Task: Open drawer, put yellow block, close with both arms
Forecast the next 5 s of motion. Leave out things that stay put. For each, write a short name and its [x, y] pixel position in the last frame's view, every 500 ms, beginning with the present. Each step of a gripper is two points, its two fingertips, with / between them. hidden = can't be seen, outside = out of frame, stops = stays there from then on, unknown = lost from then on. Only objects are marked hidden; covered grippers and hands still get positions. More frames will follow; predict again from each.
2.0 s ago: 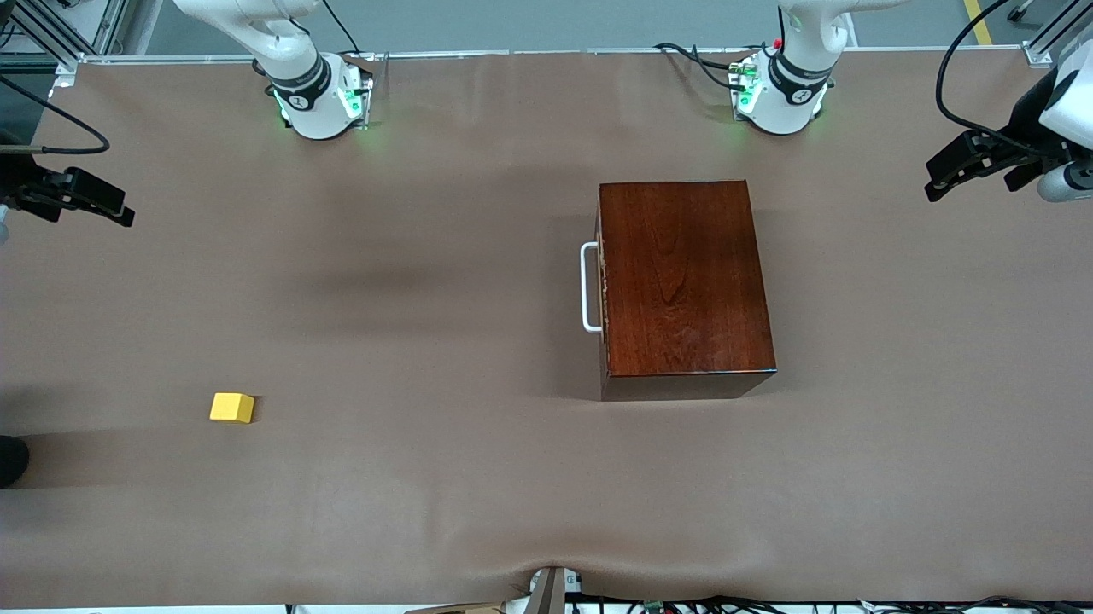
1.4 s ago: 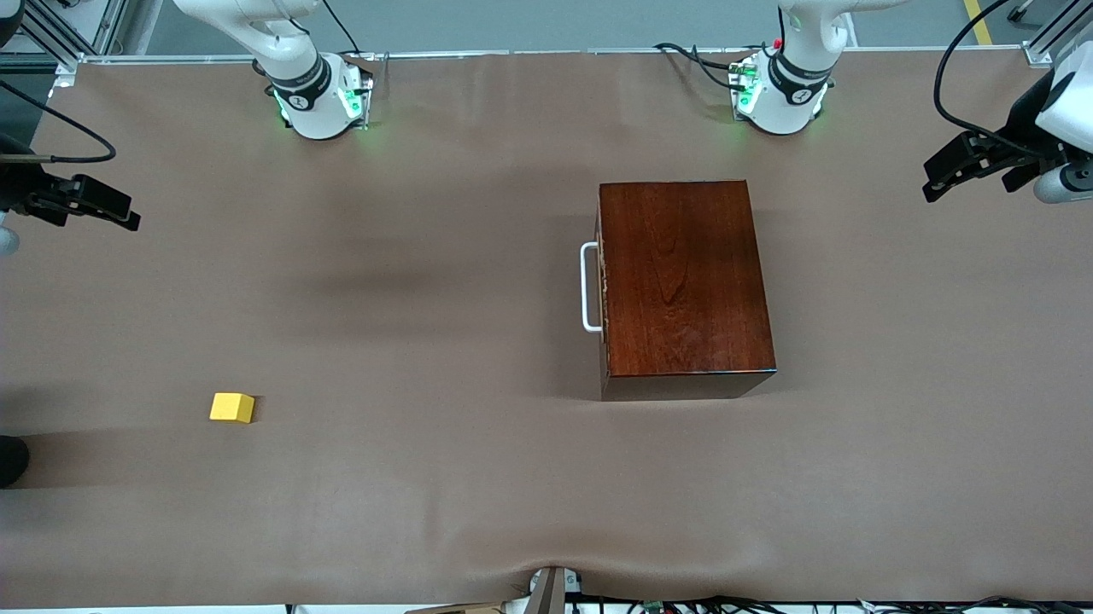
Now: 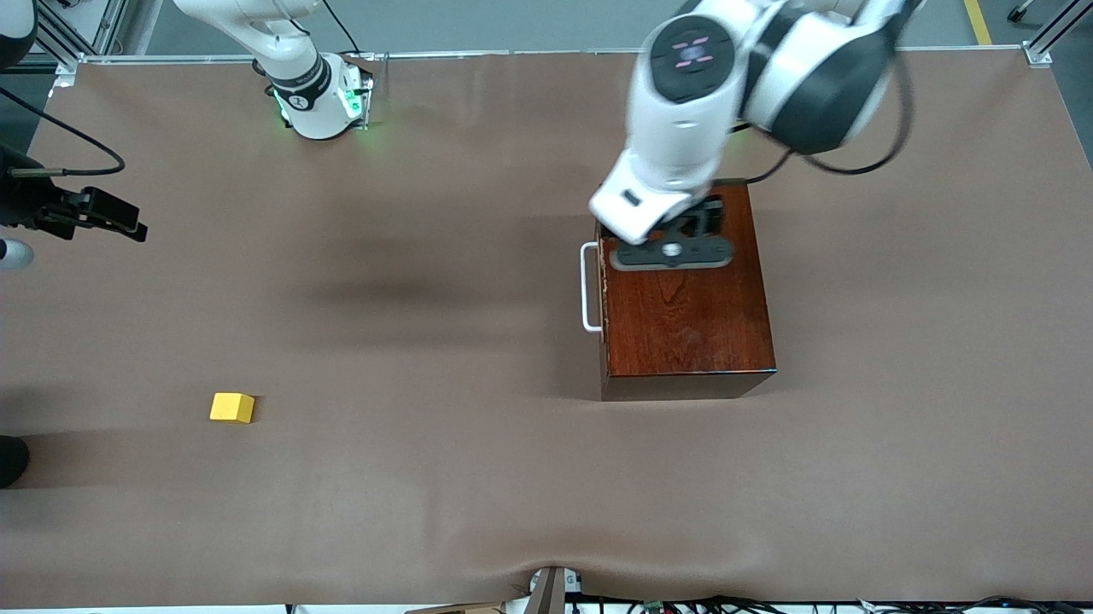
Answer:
wooden drawer with white handle: [666, 288] [666, 288] [666, 288] [666, 288] [666, 288] [659, 288] [648, 288] [635, 288] [620, 288] [612, 288] [604, 288]
robot's left gripper: [620, 244]/[684, 241] [563, 258]/[620, 250] [537, 270]/[588, 259] [539, 285]/[585, 268] [544, 292]/[588, 274] [540, 297]/[584, 282] [532, 297]/[578, 284] [504, 293]/[551, 284] [491, 292]/[538, 284] [482, 292]/[530, 285] [474, 294]/[522, 285]
robot's right gripper: [76, 233]/[143, 235] [84, 252]/[150, 248] [91, 289]/[156, 275] [99, 327]/[161, 304] [134, 356]/[191, 332] [151, 371]/[206, 349] [168, 395]/[218, 378] [189, 402]/[234, 395] [200, 399]/[243, 402] [208, 402]/[251, 408] [220, 405]/[245, 408]

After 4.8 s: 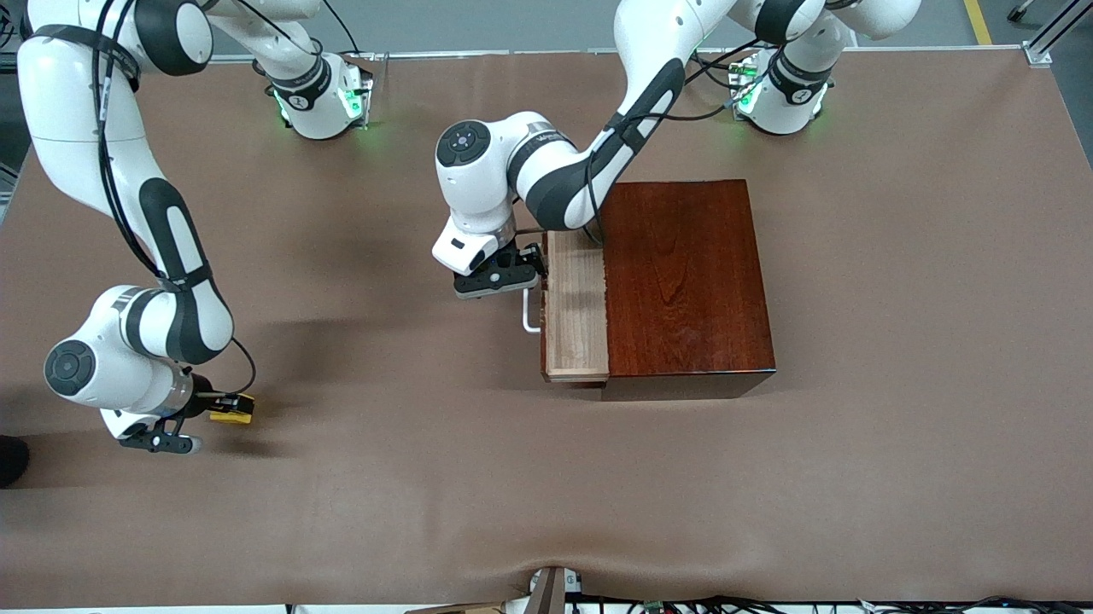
yellow block: [232, 409] [230, 411] [217, 410] [246, 405] [343, 384] [450, 336] [517, 295] [548, 288] [565, 293] stops
robot's left gripper: [479, 293]/[526, 285] [466, 294]/[514, 286] [457, 294]/[506, 285] [503, 300]/[558, 282] [694, 311]/[756, 282] [826, 291]/[896, 271] [882, 259]/[953, 243] [912, 251]/[984, 239] [914, 242]/[989, 230] [917, 240]/[993, 231] [901, 230]/[975, 225]
robot's right gripper: [216, 405]/[247, 408] [219, 408]/[244, 408] [206, 408]/[233, 405] [214, 411]/[241, 393] [323, 402]/[337, 371] [449, 345]/[448, 313] [520, 306]/[511, 277] [554, 294]/[548, 266] [567, 306]/[562, 279] [565, 314]/[559, 273] [544, 296]/[537, 246]

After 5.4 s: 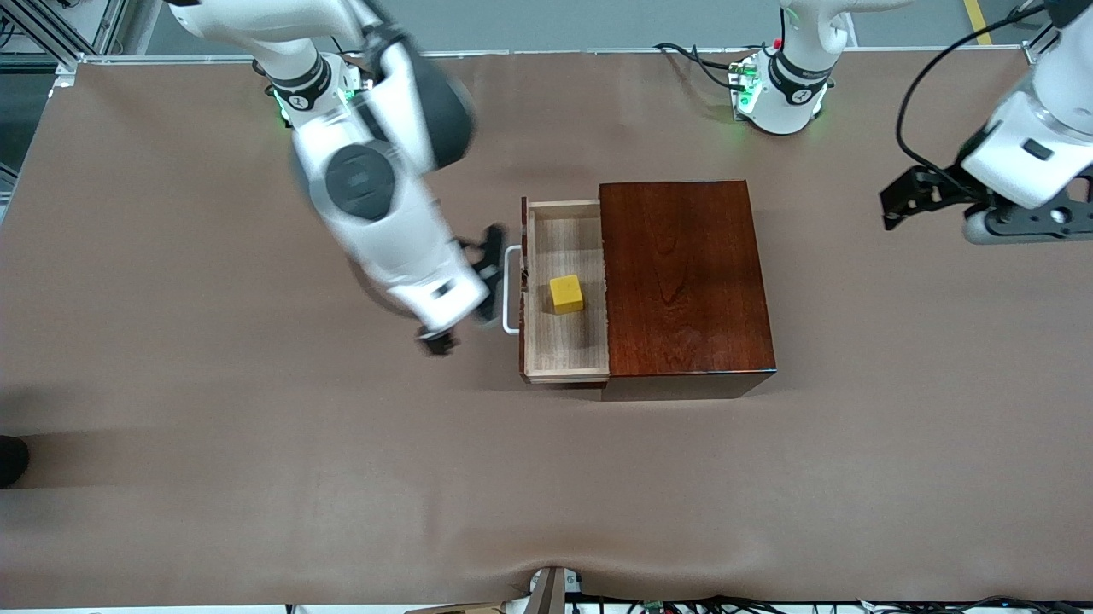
yellow block: [565, 293] [565, 293] [565, 293] [565, 293] [565, 293] [566, 293] [585, 293] [603, 293] hidden hidden hidden
wooden drawer with white handle: [587, 288] [587, 288] [587, 288] [587, 288] [587, 288] [588, 288] [607, 288] [626, 288] [642, 288] [658, 288] [666, 288]
robot's left gripper: [887, 224]/[962, 221] [696, 236]/[763, 227] [518, 278]/[571, 256] [453, 276]/[499, 252] [447, 288]/[486, 263] [457, 295]/[495, 268] [469, 298]/[506, 270] [510, 305]/[541, 271] [539, 311]/[567, 274] stops
robot's right gripper: [451, 341]/[459, 284] [308, 371]/[340, 316] [188, 340]/[242, 296] [140, 287]/[202, 263] [122, 249]/[188, 245] [100, 241]/[166, 242] [90, 245]/[157, 248] [103, 243]/[167, 248] [87, 238]/[153, 242] stops

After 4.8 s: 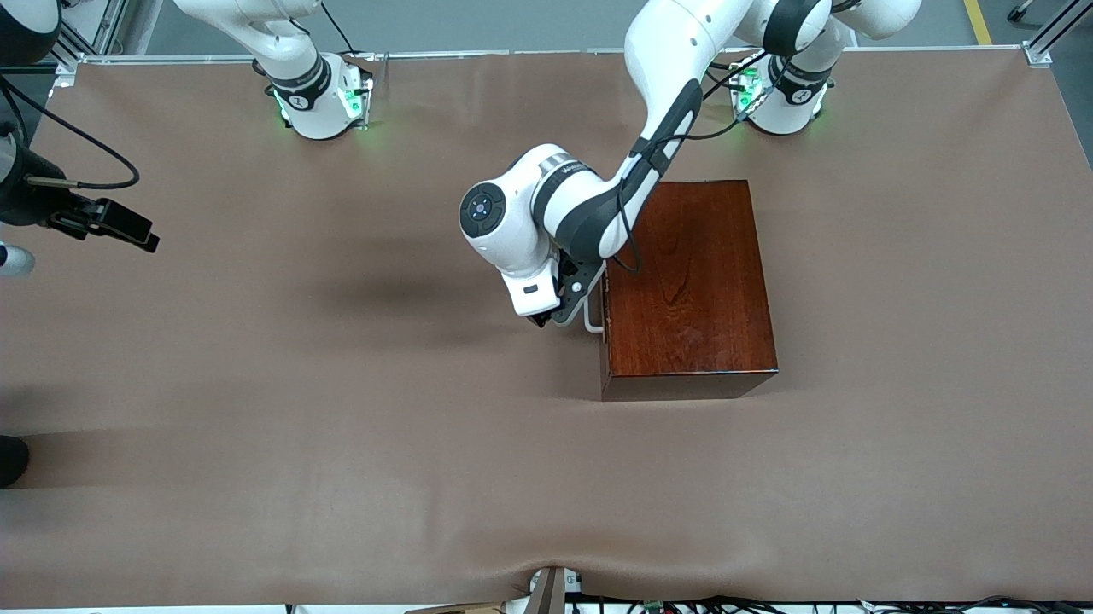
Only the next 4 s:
robot's left gripper: [554, 316]/[579, 276] [540, 305]/[573, 264] [679, 304]/[724, 259] [812, 283]/[872, 245] [910, 249]/[977, 226] [913, 209]/[984, 203] [921, 200]/[994, 199] [922, 193]/[996, 191] [920, 188]/[994, 183]

